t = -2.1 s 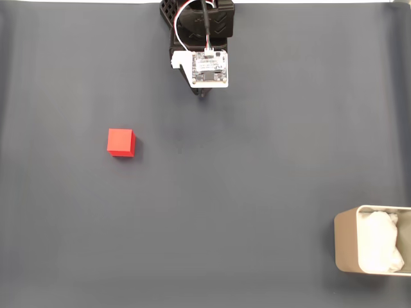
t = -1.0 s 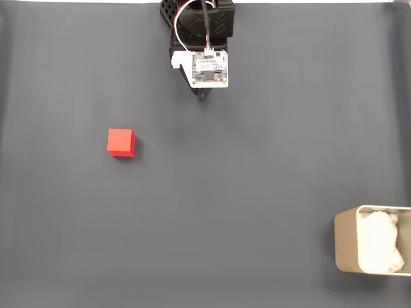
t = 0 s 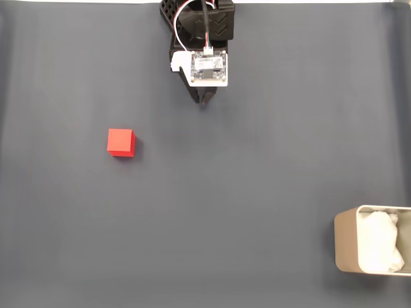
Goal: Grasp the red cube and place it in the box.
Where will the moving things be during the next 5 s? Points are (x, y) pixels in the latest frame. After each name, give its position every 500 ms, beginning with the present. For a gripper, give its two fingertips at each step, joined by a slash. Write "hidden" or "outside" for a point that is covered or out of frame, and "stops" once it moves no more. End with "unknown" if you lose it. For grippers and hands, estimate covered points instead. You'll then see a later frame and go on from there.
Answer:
black robot gripper: (198, 103)/(203, 105) (200, 122)/(207, 123) (189, 119)/(198, 120) (148, 112)/(160, 117) (105, 99)/(129, 110) (89, 89)/(131, 104) (80, 92)/(136, 109) (78, 105)/(144, 121) (88, 118)/(155, 131) (95, 127)/(157, 140) (100, 132)/(158, 145)

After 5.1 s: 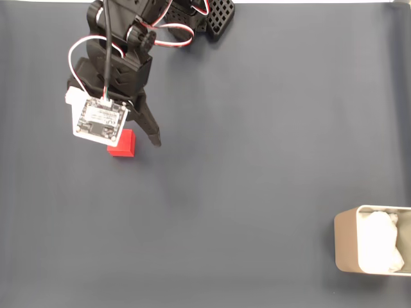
red cube: (121, 142) (121, 142) (121, 142) (121, 142) (123, 142) (126, 142) stops
black robot gripper: (101, 133)/(159, 146) (104, 135)/(160, 151) (104, 138)/(159, 155) (103, 141)/(159, 158) (107, 143)/(162, 159) (111, 143)/(167, 157) (115, 141)/(170, 154) (114, 141)/(167, 157) (114, 142)/(164, 162) (117, 141)/(162, 158) (116, 141)/(141, 153)

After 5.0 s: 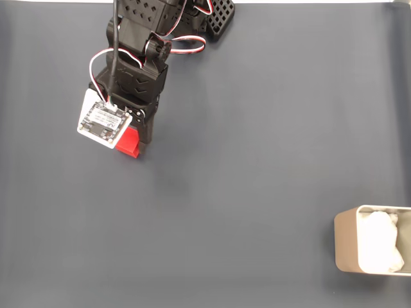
red cube: (129, 142) (141, 142) (171, 146) (251, 162) (326, 190) (358, 218) (387, 236) (404, 237) (396, 235) (373, 243) (371, 247)
black robot gripper: (116, 141)/(141, 153) (128, 142)/(153, 152) (156, 147)/(185, 152) (234, 166)/(269, 163) (312, 198)/(344, 185) (347, 228)/(376, 211) (378, 246)/(403, 227) (398, 247)/(410, 227) (395, 242)/(410, 221) (386, 235)/(410, 210) (389, 234)/(410, 209)

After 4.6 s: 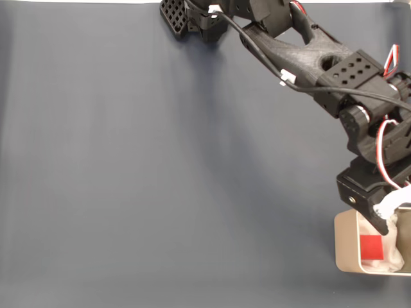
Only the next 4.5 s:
black robot gripper: (385, 234)/(410, 209) (390, 234)/(410, 209) (394, 236)/(410, 214) (391, 239)/(407, 230) (275, 216)/(287, 213) (189, 173)/(197, 174) (185, 129)/(192, 131) (196, 114)/(202, 116) (194, 94)/(200, 98) (195, 94)/(200, 97)

